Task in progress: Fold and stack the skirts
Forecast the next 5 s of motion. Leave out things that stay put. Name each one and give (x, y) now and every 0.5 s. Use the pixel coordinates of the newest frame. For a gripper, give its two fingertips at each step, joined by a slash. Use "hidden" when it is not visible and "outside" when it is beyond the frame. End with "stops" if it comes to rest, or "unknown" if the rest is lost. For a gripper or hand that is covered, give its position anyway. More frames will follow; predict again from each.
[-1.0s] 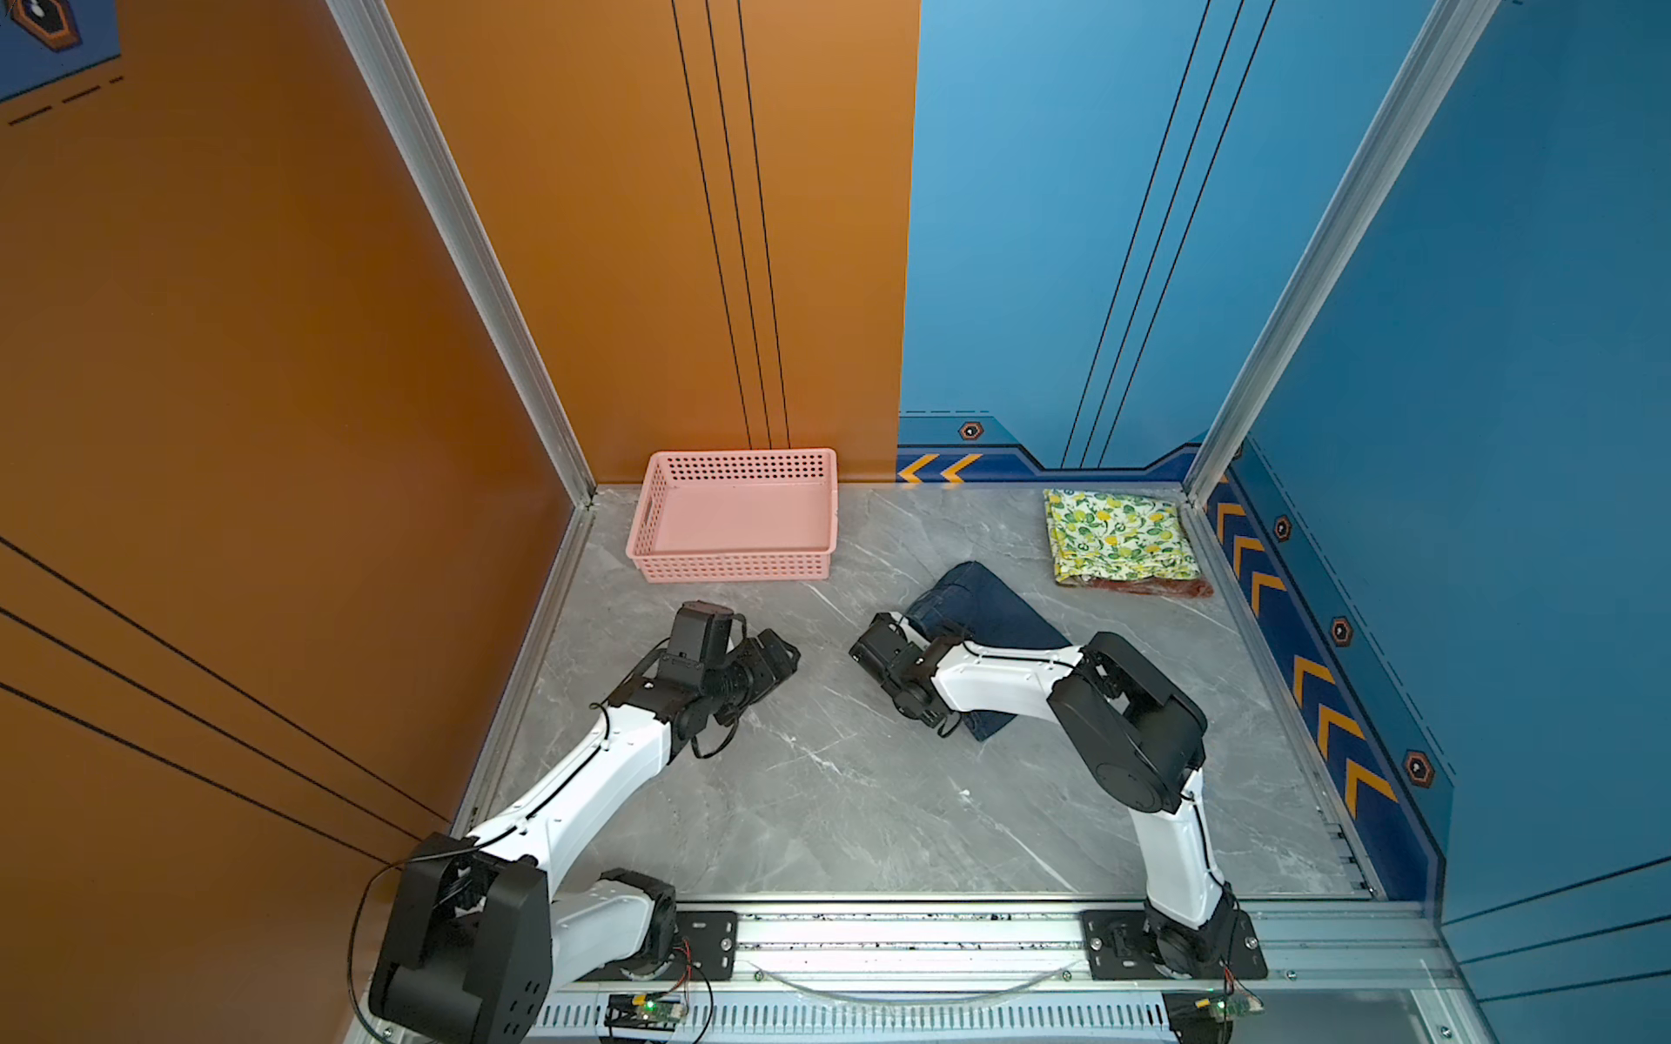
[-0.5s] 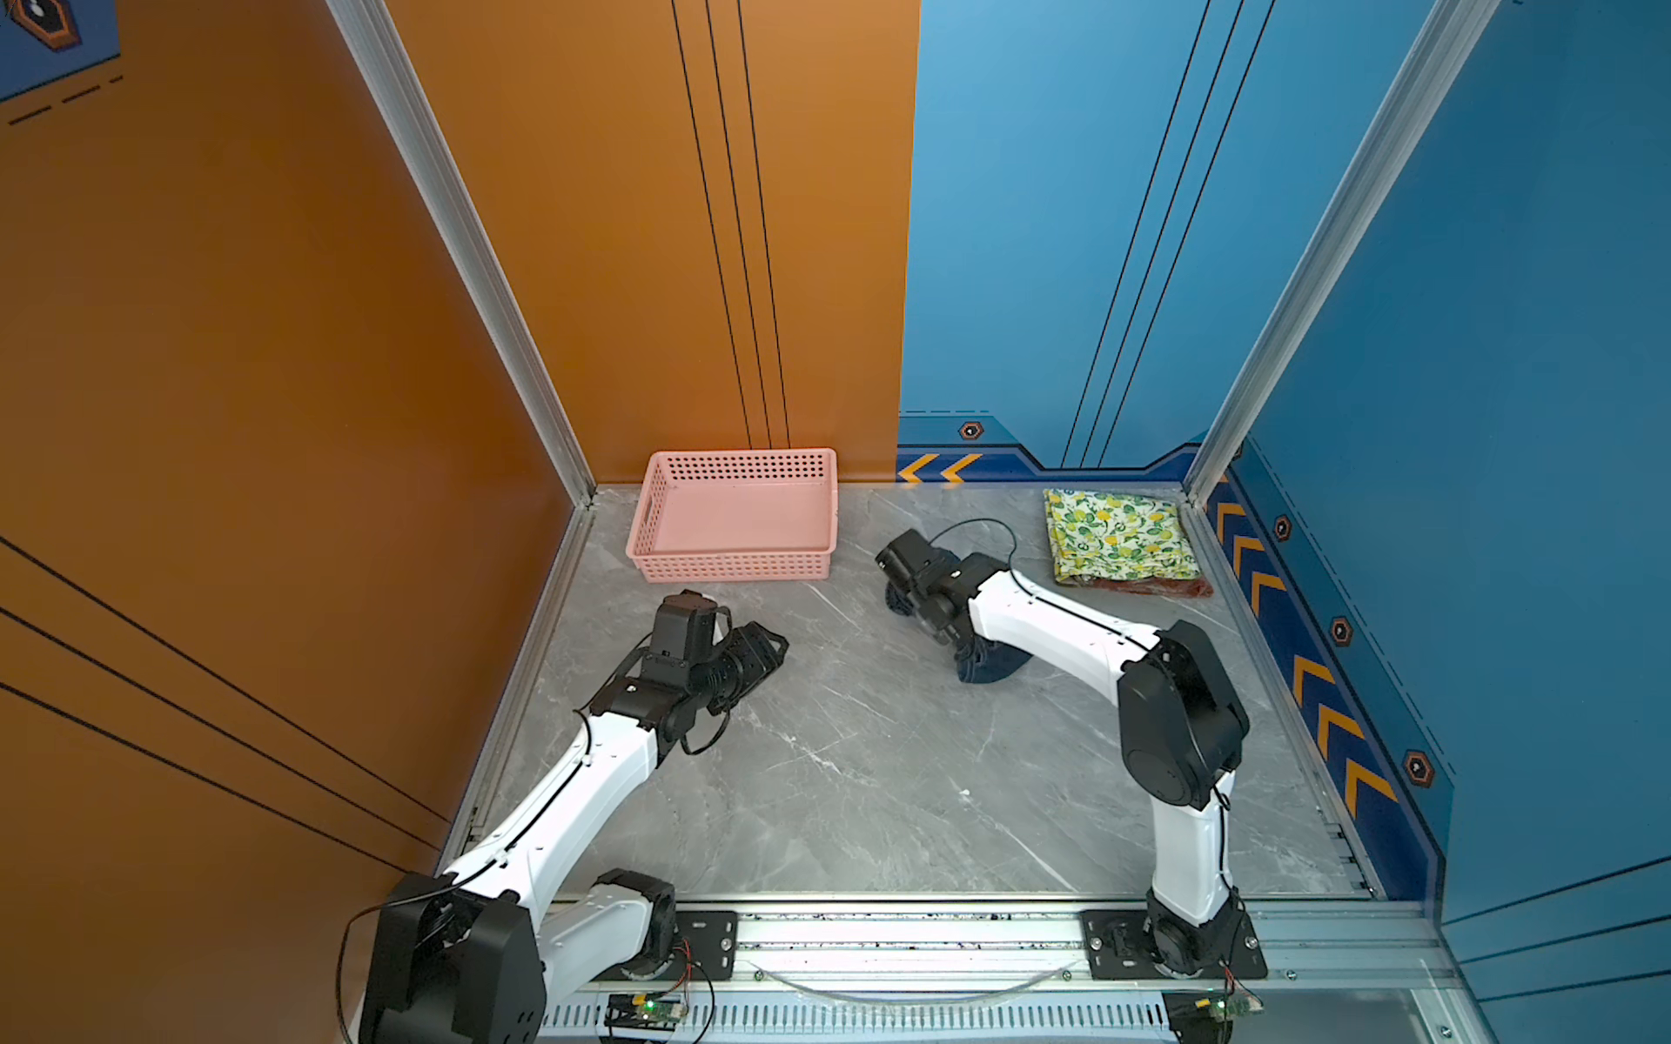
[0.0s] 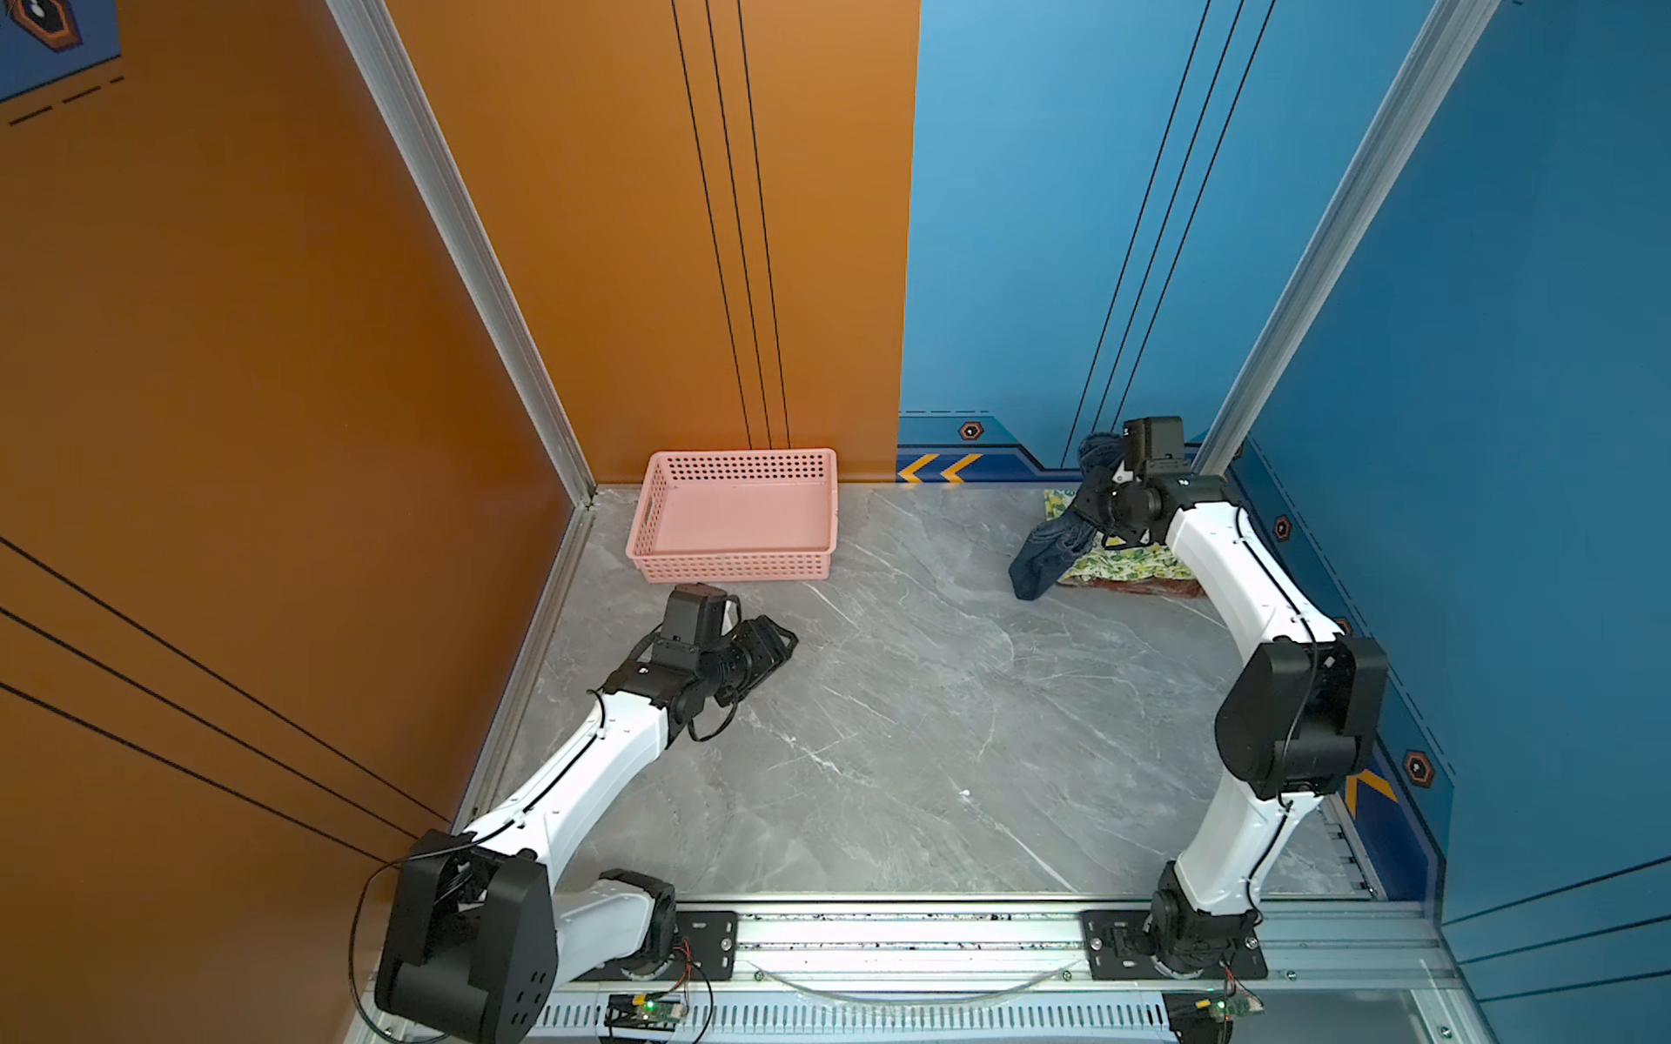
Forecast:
dark blue denim skirt: (1070, 519) (1100, 454) (1106, 457) (1113, 488) (1118, 523) (1125, 535) stops
robot's left gripper: (767, 665)/(796, 639) (777, 656)/(805, 631) (781, 647)/(810, 623) (792, 648)/(821, 625) (794, 650)/(823, 627) (752, 651)/(798, 619) (611, 664)/(677, 636) (610, 669)/(672, 650) (655, 642)/(717, 638) stops
robot's right gripper: (1079, 504)/(1085, 508) (1129, 437)/(1129, 444) (1147, 443)/(1147, 449) (1153, 464)/(1153, 471) (1138, 520)/(1141, 555) (1146, 518)/(1162, 575) (1102, 605)/(1164, 627) (1108, 627)/(1173, 643) (1087, 628)/(1150, 637) stops

